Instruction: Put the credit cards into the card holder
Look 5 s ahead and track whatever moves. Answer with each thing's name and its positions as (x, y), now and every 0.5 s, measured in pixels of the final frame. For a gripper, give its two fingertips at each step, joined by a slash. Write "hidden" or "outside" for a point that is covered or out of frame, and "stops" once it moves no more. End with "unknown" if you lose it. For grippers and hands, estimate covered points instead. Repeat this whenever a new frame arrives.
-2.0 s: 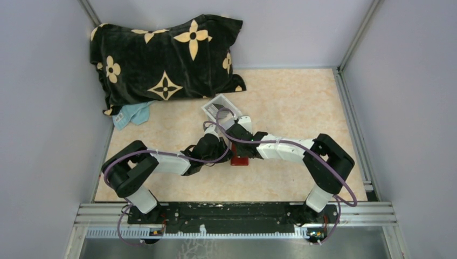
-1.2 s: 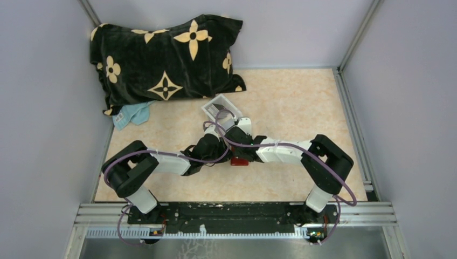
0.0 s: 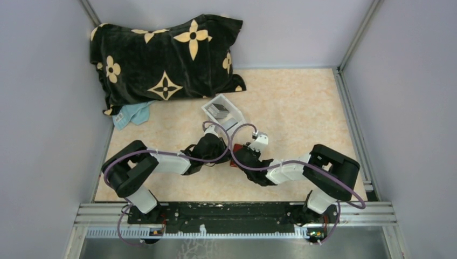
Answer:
red card holder: (241, 156) (241, 157) (241, 158) (241, 158) (241, 158) (243, 159) (247, 161) (252, 162) (256, 162) stops
robot's left gripper: (233, 155)/(234, 155) (233, 156)/(235, 156) (233, 157)/(235, 157) (229, 153)/(233, 152) (245, 154)/(245, 154) (248, 154)/(248, 154) (236, 145)/(237, 145) (230, 154)/(231, 154) (233, 158)/(234, 158) (239, 162)/(240, 162) (245, 161)/(245, 161)
robot's right gripper: (241, 154)/(241, 154) (243, 156)/(243, 156) (244, 157)/(244, 157) (244, 157)/(244, 157) (244, 157)/(244, 157) (244, 156)/(244, 156) (249, 156)/(251, 158) (252, 155)/(257, 157) (252, 147)/(258, 148) (275, 158)/(275, 158) (272, 164)/(272, 164)

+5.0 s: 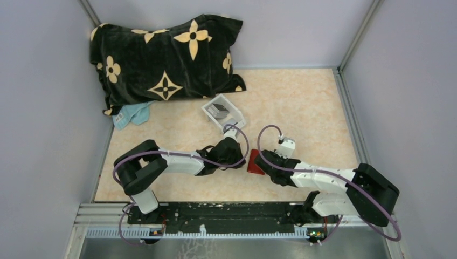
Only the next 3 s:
red card holder: (258, 162) (252, 160) (237, 158) stops
robot's left gripper: (245, 161)/(245, 161) (241, 161)/(242, 162) (223, 157)/(223, 156) (225, 151)/(226, 151) (220, 150)/(223, 150) (196, 137)/(215, 134) (177, 137)/(197, 134)
robot's right gripper: (272, 164)/(272, 164) (262, 159)/(262, 159) (249, 156)/(249, 156) (245, 157)/(245, 157) (249, 158)/(251, 158) (257, 140)/(279, 142) (266, 141)/(288, 142)

